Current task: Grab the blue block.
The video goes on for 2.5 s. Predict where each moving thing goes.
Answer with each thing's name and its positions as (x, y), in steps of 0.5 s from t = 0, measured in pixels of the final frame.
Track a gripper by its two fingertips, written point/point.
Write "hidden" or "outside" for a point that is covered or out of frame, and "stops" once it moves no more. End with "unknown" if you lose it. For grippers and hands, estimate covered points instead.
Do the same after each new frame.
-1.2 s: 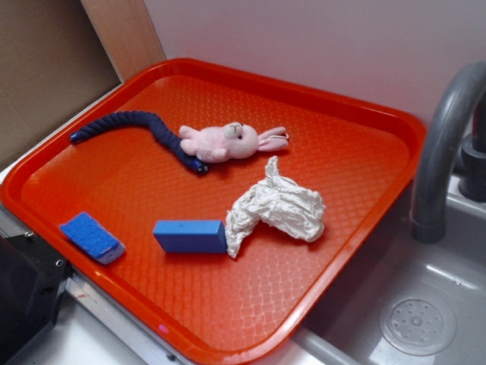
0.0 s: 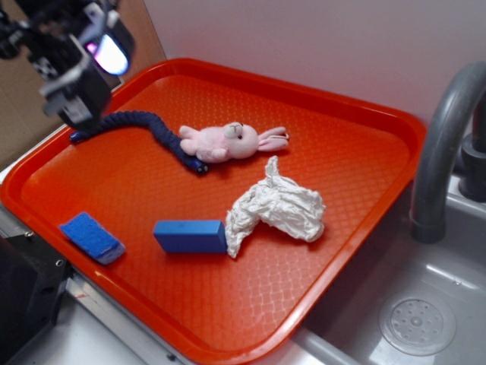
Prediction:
blue rectangular block: (191, 236) (191, 236) (191, 236) (191, 236) (187, 208) (184, 180)
robot's right gripper: (132, 67)/(114, 106) (178, 144)/(156, 193) (202, 187)/(185, 239) (212, 225)/(196, 278) (202, 230)/(193, 262) (193, 149)/(194, 175)

